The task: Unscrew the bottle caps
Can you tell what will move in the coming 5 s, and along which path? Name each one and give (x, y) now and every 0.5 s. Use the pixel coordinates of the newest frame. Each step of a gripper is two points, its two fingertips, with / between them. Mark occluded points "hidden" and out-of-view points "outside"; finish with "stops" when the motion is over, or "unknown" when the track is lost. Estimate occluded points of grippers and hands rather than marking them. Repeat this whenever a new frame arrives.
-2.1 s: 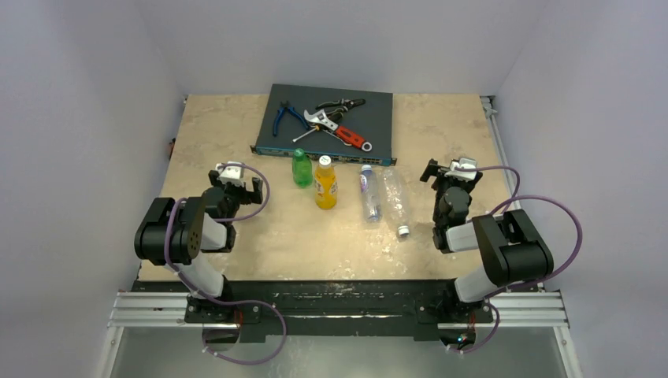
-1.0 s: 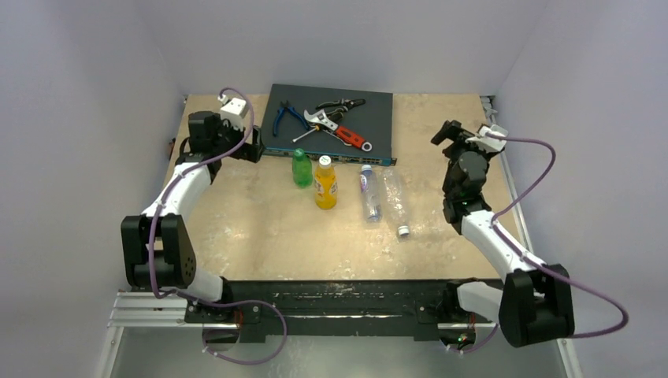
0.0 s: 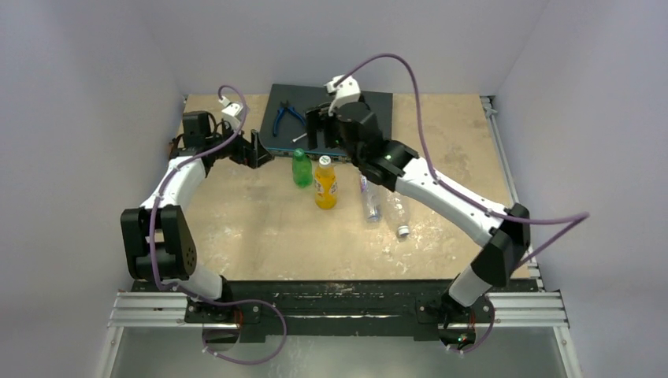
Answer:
green plastic bottle: (302, 169) (302, 169) (302, 169) (302, 169) (301, 168) (293, 143) (281, 155) (274, 164) (272, 159) (272, 153) (271, 141)
green bottle cap: (299, 154) (299, 154) hidden hidden hidden hidden hidden (293, 145) (290, 142) (288, 134) (283, 121)
robot's left gripper: (253, 147)/(273, 156) (227, 149)/(248, 154) (226, 149)/(248, 155) (226, 148)/(248, 155) (227, 147)/(249, 154) (244, 131)/(258, 157) (257, 127)/(272, 168) (274, 147)/(284, 185) (276, 153)/(283, 176) (277, 150)/(284, 168) (274, 141)/(284, 157)
robot's right gripper: (308, 127)/(339, 118) (292, 148)/(319, 136) (287, 162)/(306, 150) (289, 153)/(306, 143) (296, 157)/(303, 152) (291, 131)/(299, 126) (287, 148)/(296, 143) (280, 154)/(289, 148) (282, 149)/(291, 144) (273, 147)/(298, 135) (269, 128)/(290, 122)

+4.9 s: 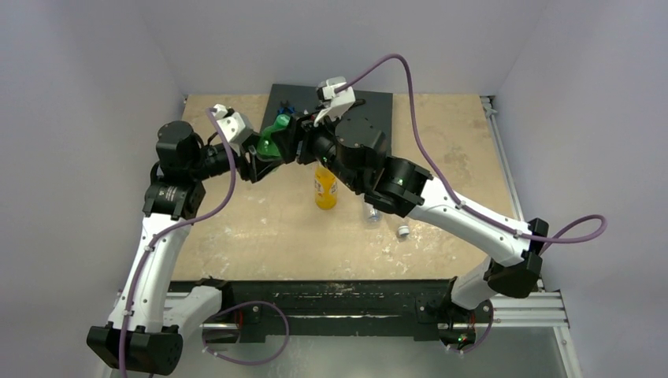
green plastic bottle: (271, 141) (270, 142) (274, 150) (279, 166) (275, 160) (265, 149) (263, 144) (266, 145) (277, 160) (273, 152) (269, 143)
green bottle cap: (283, 121) hidden hidden (289, 133) (286, 126) hidden hidden hidden (286, 126) hidden hidden
robot's left gripper: (274, 141)/(284, 157) (273, 142)/(283, 158) (277, 146)/(286, 162) (290, 173)/(290, 191) (286, 162)/(290, 178) (266, 142)/(279, 157) (266, 142)/(278, 157) (266, 142)/(278, 157) (285, 157)/(289, 174) (287, 157)/(290, 176) (272, 135)/(283, 151)
robot's right gripper: (273, 132)/(294, 126) (264, 119)/(280, 115) (268, 118)/(279, 115) (276, 149)/(281, 139) (272, 147)/(295, 119) (256, 125)/(286, 113) (259, 122)/(279, 116) (265, 115)/(276, 112) (274, 131)/(279, 122) (276, 139)/(295, 108) (259, 104)/(282, 95)

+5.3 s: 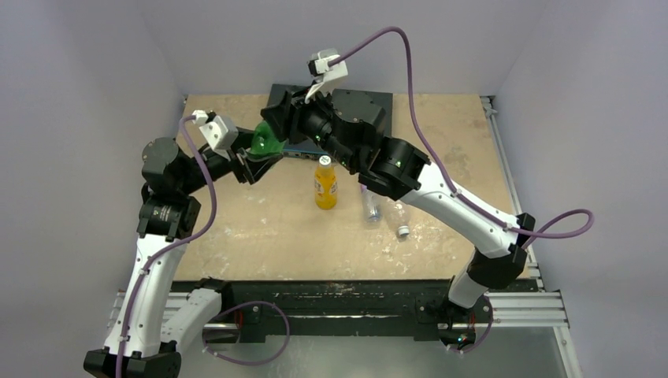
green plastic bottle: (266, 139) (270, 142) (273, 146) (277, 149) (271, 145) (264, 140) (264, 139) (277, 155) (278, 152) (272, 142) (268, 135)
green bottle cap: hidden hidden hidden hidden hidden hidden hidden (291, 129) hidden hidden (280, 107)
robot's left gripper: (269, 135)/(281, 152) (274, 141)/(284, 158) (288, 162)/(288, 182) (282, 146)/(289, 163) (267, 136)/(279, 153) (265, 135)/(278, 152) (263, 133)/(277, 149) (287, 149)/(291, 168) (288, 153)/(292, 171) (270, 131)/(282, 147) (268, 132)/(281, 148)
robot's right gripper: (264, 108)/(277, 104) (266, 115)/(276, 111) (276, 141)/(279, 130) (275, 108)/(296, 91) (266, 110)/(288, 102) (267, 110)/(281, 105) (267, 111)/(277, 108) (282, 128)/(287, 118) (280, 135)/(295, 107) (267, 114)/(290, 103) (271, 108)/(284, 103)

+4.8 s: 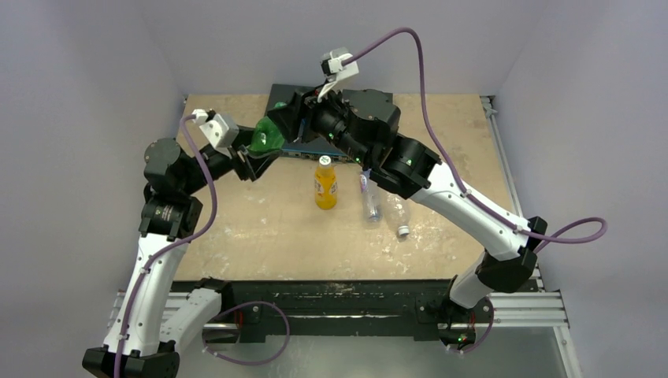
green plastic bottle: (267, 135) (268, 135) (284, 162) (275, 152) (268, 140) (276, 147) (282, 159) (284, 168) (283, 173) stops
green bottle cap: (280, 108) (281, 107) (297, 131) hidden hidden (294, 121) (309, 116) (330, 110) hidden hidden hidden
robot's left gripper: (268, 132)/(281, 148) (268, 132)/(280, 148) (291, 159)/(293, 177) (285, 147)/(291, 165) (270, 135)/(282, 152) (273, 138)/(284, 155) (292, 167)/(292, 186) (288, 162)/(292, 181) (286, 171)/(291, 191) stops
robot's right gripper: (269, 110)/(287, 103) (271, 108)/(281, 104) (292, 136)/(295, 127) (276, 116)/(300, 98) (271, 109)/(289, 104) (274, 112)/(284, 109) (305, 130)/(310, 120) (336, 110)/(343, 106) (351, 206)/(359, 205) (339, 231)/(347, 229) (346, 230)/(355, 229)

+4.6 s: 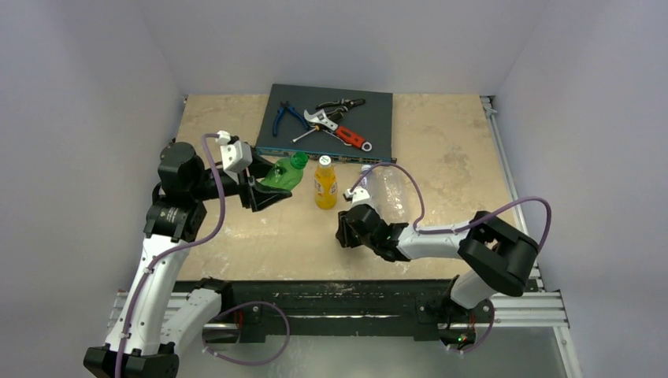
green plastic bottle: (283, 174) (283, 174) (283, 175) (283, 176) (282, 176) (297, 156) (329, 132) (344, 142) (345, 158) (345, 161) (341, 165)
robot's right gripper: (338, 234)/(345, 232) (344, 229)/(356, 228) (340, 215)/(356, 212) (306, 154)/(326, 140) (284, 168)/(297, 157) (282, 152)/(291, 146) (337, 99)/(348, 96) (336, 127)/(346, 124) (339, 141)/(348, 138) (337, 144)/(346, 141) (332, 149)/(343, 145)

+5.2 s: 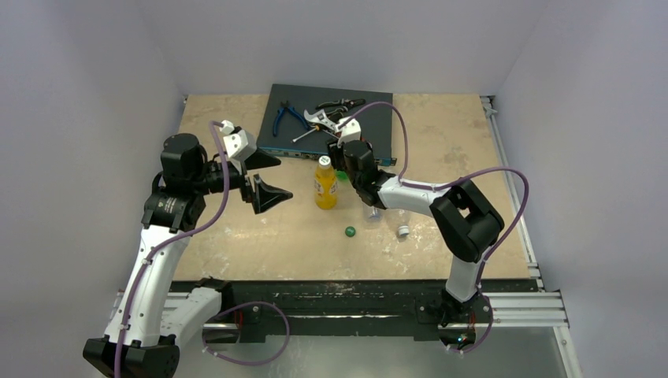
orange juice bottle with white cap: (326, 185) (325, 186) (325, 186) (325, 186) (325, 186) (325, 186) (319, 206) (304, 203) (290, 198) (280, 195) (276, 182)
robot's left gripper: (280, 161)/(293, 192) (281, 161)/(293, 193) (281, 160)/(293, 192) (281, 159)/(293, 191) (281, 160)/(293, 193) (280, 162)/(292, 194) (280, 166)/(292, 198) (286, 183)/(290, 214) (291, 186)/(291, 217) (293, 191)/(293, 205) (285, 174)/(290, 189)
robot's right gripper: (330, 150)/(345, 145) (328, 147)/(348, 141) (330, 125)/(357, 118) (320, 139)/(346, 130) (305, 166)/(328, 155) (312, 168)/(325, 162) (315, 180)/(324, 176) (309, 176)/(319, 171) (295, 167)/(303, 160) (287, 166)/(295, 158) (269, 132)/(290, 123)

